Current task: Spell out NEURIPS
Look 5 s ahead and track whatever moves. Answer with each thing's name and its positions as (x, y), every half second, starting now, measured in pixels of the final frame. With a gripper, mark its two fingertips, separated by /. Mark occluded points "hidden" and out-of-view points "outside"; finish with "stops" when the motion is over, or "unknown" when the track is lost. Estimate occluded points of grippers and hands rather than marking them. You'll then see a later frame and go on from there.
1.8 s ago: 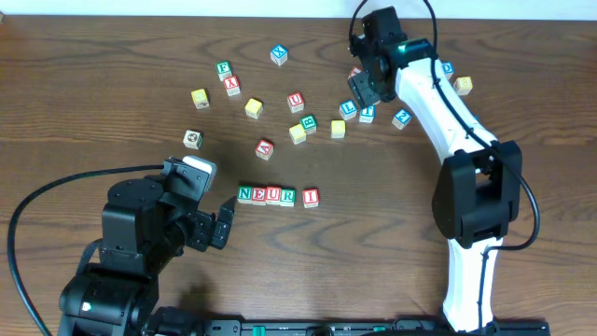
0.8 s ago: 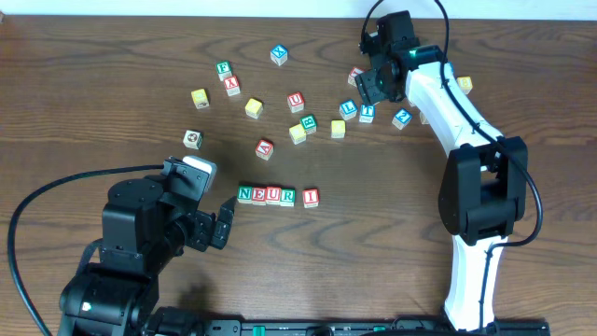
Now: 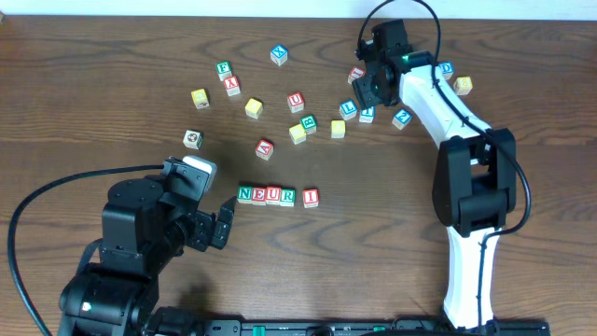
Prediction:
right gripper: (362, 105)/(382, 98) (363, 104)/(382, 98) (364, 102)/(382, 98) (364, 100)/(383, 100) (367, 99)/(386, 106) (370, 99)/(393, 112) (364, 92)/(393, 103) (360, 93)/(389, 91) (365, 104)/(389, 91) (371, 108)/(393, 95) (374, 107)/(396, 95)

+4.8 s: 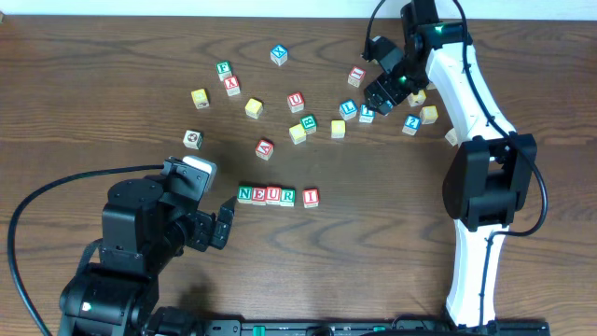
right gripper: (372, 107)/(395, 94) (376, 105)/(397, 95) (378, 109)/(399, 99) (380, 113)/(401, 102) (378, 112)/(400, 101) (376, 113)/(399, 102) (377, 113)/(397, 102) (379, 112)/(395, 102) (380, 113)/(394, 102) (381, 114)/(395, 103) (386, 105)/(401, 96)

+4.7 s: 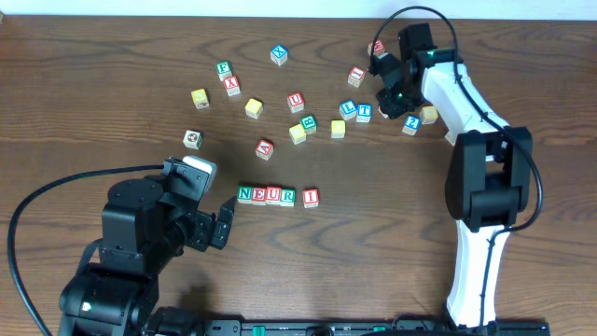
blue P block: (386, 109) (392, 94) hidden hidden hidden hidden hidden hidden hidden hidden hidden
right gripper: (382, 114)/(396, 104) (389, 98)/(405, 91) (348, 127)/(366, 122) (327, 166)/(344, 161) (317, 186)/(334, 182) (312, 193)/(328, 188) (307, 197)/(323, 191) (312, 200)/(327, 194) (313, 203)/(329, 197) (307, 203)/(323, 197) (304, 202)/(321, 197)

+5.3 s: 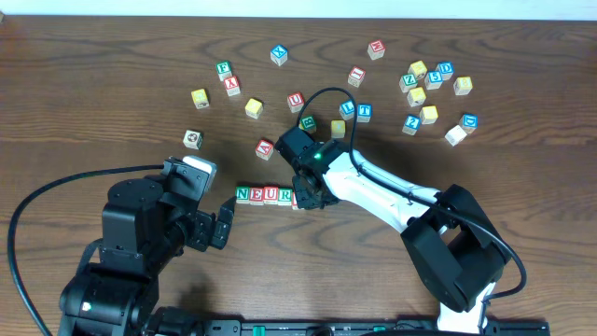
right gripper: (305, 202)/(322, 196) (305, 200)/(322, 195) (305, 200)/(323, 194) (305, 200)/(324, 194) (305, 199)/(325, 194) (306, 198)/(328, 193) (306, 199)/(329, 194) (302, 208)/(326, 202) (298, 217)/(322, 211) (288, 222)/(312, 218) (288, 221)/(312, 217)

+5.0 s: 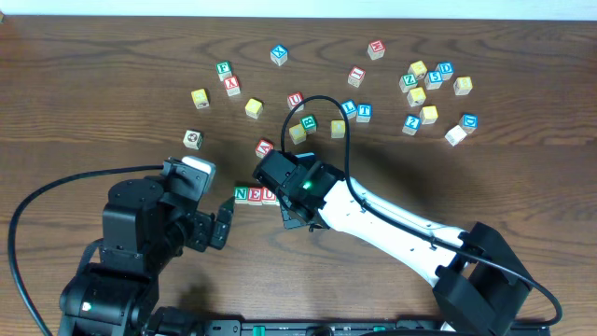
left gripper: (234, 197)/(230, 202) (231, 196)/(227, 201) (228, 196)/(224, 200) (228, 196)/(224, 201) (201, 194)/(197, 198) stops
right gripper: (288, 221)/(312, 217) (289, 222)/(312, 218) (289, 223)/(312, 219) (289, 225)/(312, 221) (290, 231)/(313, 227) (284, 233)/(307, 230) (284, 237)/(307, 233) stops

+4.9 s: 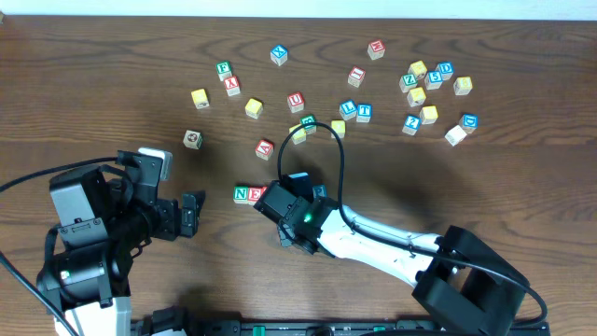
right gripper: (285, 240)/(307, 235) (283, 237)/(305, 232) (283, 236)/(304, 231) (282, 234)/(303, 230) (282, 233)/(303, 229) (282, 233)/(303, 229) (282, 234)/(303, 229) (282, 237)/(304, 232) (287, 241)/(309, 237) (300, 240)/(323, 241) (329, 219)/(350, 225)

